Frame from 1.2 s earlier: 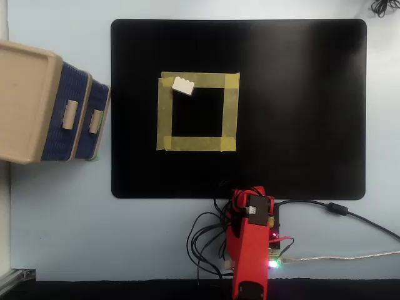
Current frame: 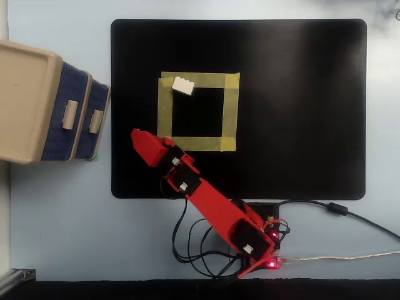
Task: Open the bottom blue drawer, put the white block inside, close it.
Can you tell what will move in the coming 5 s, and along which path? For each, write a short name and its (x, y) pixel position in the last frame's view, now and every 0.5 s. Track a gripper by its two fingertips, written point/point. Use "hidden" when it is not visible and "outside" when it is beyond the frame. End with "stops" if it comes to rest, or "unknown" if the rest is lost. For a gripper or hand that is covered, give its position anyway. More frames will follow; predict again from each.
white block: (183, 86) (183, 86) (183, 86) (183, 86) (183, 86) (183, 86) hidden hidden hidden (191, 67) (153, 97)
blue drawer with beige handle: (68, 115) (68, 115) (70, 116) (105, 125) (114, 127) stops
red robot gripper: (133, 130)/(137, 131) (101, 123)/(113, 124) (95, 122)/(104, 121) (133, 131)/(140, 132) (166, 126)/(179, 128) (182, 101)/(201, 91) (177, 92)/(194, 81) (176, 91)/(188, 83) (177, 90)/(188, 83) (183, 81)/(194, 74) (147, 103)/(161, 100)

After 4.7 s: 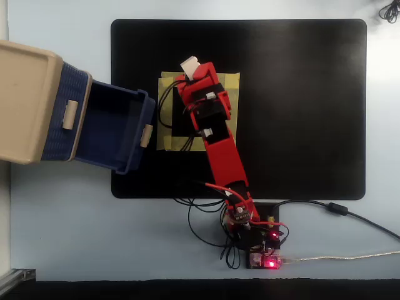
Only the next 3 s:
white block: (191, 67) (128, 117) (121, 123) (116, 127) (116, 127) hidden hidden
blue drawer with beige handle: (114, 127) (114, 127) (114, 127) (114, 127) (105, 125) (68, 115) (68, 115)
red robot gripper: (187, 76)/(198, 68) (120, 121)/(136, 121) (127, 128)/(145, 129) (135, 133)/(151, 135) (132, 126)/(138, 126) (118, 115)/(123, 114) (213, 127)/(219, 126)

